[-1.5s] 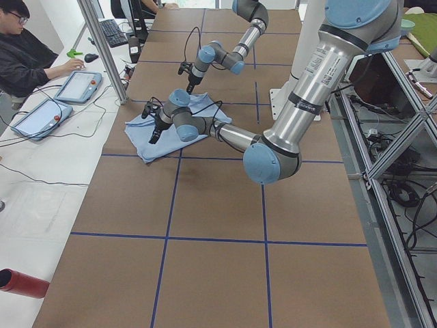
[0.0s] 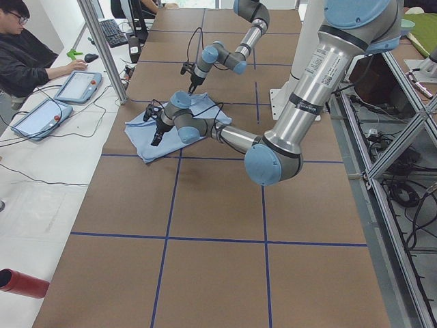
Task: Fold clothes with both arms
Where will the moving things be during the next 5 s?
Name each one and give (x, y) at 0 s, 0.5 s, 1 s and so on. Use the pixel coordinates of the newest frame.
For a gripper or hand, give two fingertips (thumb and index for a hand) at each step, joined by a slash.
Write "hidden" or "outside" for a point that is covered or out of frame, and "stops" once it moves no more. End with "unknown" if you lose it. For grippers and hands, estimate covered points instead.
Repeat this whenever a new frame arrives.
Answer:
light blue shirt: (176, 127) (186, 114) (197, 107) (208, 101) (214, 98) stops
human hand on the left: (83, 63)/(87, 66) (82, 63)/(87, 66) (81, 63)/(87, 66) (81, 63)/(86, 66) (82, 61)/(87, 65) (84, 58)/(90, 60) (86, 55)/(93, 56) (86, 56)/(93, 57) (85, 57)/(92, 58) (85, 58)/(92, 60) (85, 59)/(92, 62)
robot's right gripper: (189, 97)/(189, 97) (199, 86)/(199, 86) (226, 82)/(226, 82) (238, 80)/(238, 80) (241, 79)/(241, 75) (251, 82)/(247, 74) (256, 84)/(253, 78) (258, 86)/(254, 80) (256, 87)/(253, 82) (254, 86)/(252, 83) (251, 84)/(251, 84)

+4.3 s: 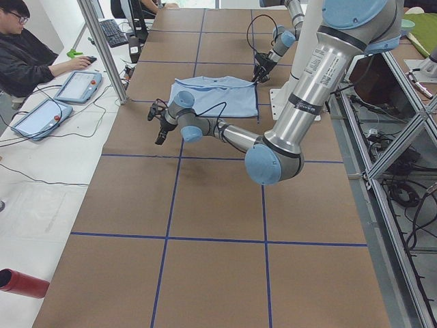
robot's right gripper: (255, 86)/(252, 83) (252, 84)/(252, 84) (250, 83)/(250, 83) (250, 78)/(250, 78) (256, 78)/(256, 78) (258, 79)/(258, 77) (254, 82)/(251, 74) (252, 83)/(247, 74) (248, 82)/(243, 72) (241, 78)/(237, 68) (234, 70)/(231, 60)

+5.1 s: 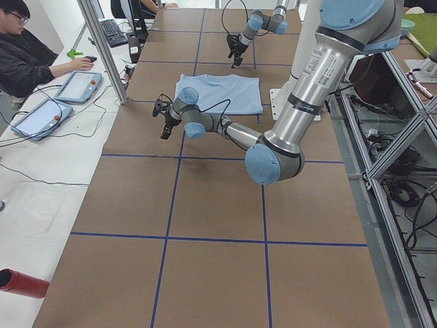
robot's left gripper: (163, 138)/(167, 124) (192, 124)/(194, 109) (230, 119)/(228, 104) (250, 117)/(247, 108) (260, 114)/(256, 106) (260, 114)/(256, 105) (260, 113)/(256, 105) (261, 113)/(257, 105) (260, 113)/(258, 106) (260, 112)/(259, 107) (260, 109)/(259, 109)
robot's right gripper: (233, 69)/(229, 59) (227, 62)/(227, 58) (226, 58)/(228, 57) (225, 60)/(229, 59) stops

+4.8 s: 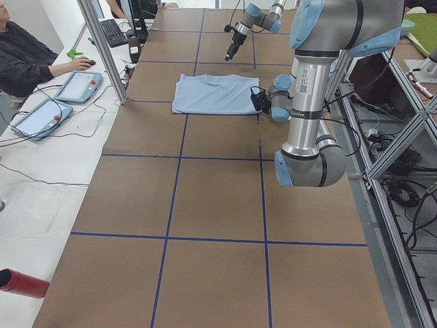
light blue shirt: (218, 95) (218, 95) (218, 95) (218, 95) (218, 95) (217, 95) (217, 95) (216, 95) (221, 94) (230, 94) (232, 96)
human hand on the left: (85, 59)/(92, 61) (85, 59)/(92, 61) (85, 59)/(92, 61) (80, 56)/(87, 59) (72, 53)/(78, 55) stops
robot's left gripper: (260, 111)/(259, 108) (260, 108)/(259, 108) (259, 108)/(259, 108) (259, 109)/(259, 109) (259, 109)/(259, 109) (260, 109)/(259, 109) (260, 109)/(260, 109) (258, 106)/(258, 106) (258, 92)/(258, 92) (267, 73)/(267, 72) (264, 78)/(264, 78)
robot's right gripper: (226, 62)/(230, 60) (229, 67)/(234, 65) (240, 78)/(246, 75) (250, 84)/(256, 79) (253, 87)/(259, 81) (253, 87)/(258, 83) (250, 87)/(255, 84) (248, 84)/(249, 84) (248, 77)/(248, 77) (259, 58)/(260, 58) (260, 59)/(261, 59)

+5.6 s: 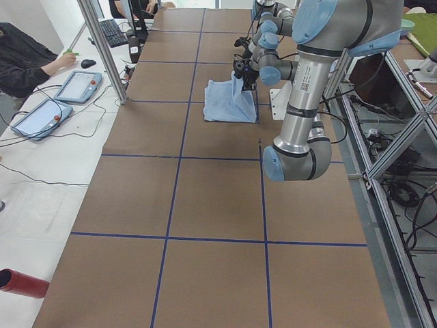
light blue shirt: (229, 101) (228, 102) (227, 103) (226, 104) (225, 103) (225, 102) (224, 102) (224, 102) (223, 101) (221, 100) (215, 96)
robot's left gripper: (243, 90)/(243, 90) (227, 98)/(227, 98) (212, 108)/(212, 108) (209, 113)/(209, 113) (210, 111)/(210, 110) (210, 110)/(210, 110) (210, 112)/(210, 108) (213, 110)/(213, 98) stops
robot's right gripper: (236, 77)/(237, 76) (224, 82)/(225, 82) (222, 84)/(222, 84) (219, 85)/(220, 85) (217, 84)/(217, 84) (215, 87)/(215, 87) (211, 89)/(214, 87) (212, 88)/(216, 80) (220, 95)/(222, 86) (207, 92)/(210, 82) (190, 81)/(193, 71)

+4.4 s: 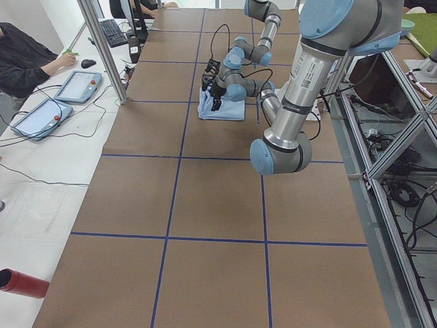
light blue shirt: (222, 100) (216, 96) stops
robot's left gripper: (212, 110)/(212, 97) (213, 111)/(213, 98) (212, 115)/(212, 102) (208, 113)/(208, 102) (206, 111)/(205, 99) (193, 116)/(193, 105) (179, 121)/(179, 109) (182, 114)/(184, 102) (185, 110)/(191, 98) (167, 132)/(179, 120) (160, 187)/(176, 171)
robot's right gripper: (210, 94)/(213, 83) (191, 81)/(195, 71) (188, 79)/(191, 71) (188, 79)/(191, 70) (188, 78)/(191, 70) (188, 78)/(191, 70) (188, 78)/(191, 70) (187, 68)/(189, 59) (192, 31)/(191, 22) (198, 8)/(197, 1) (213, 8)/(213, 1)

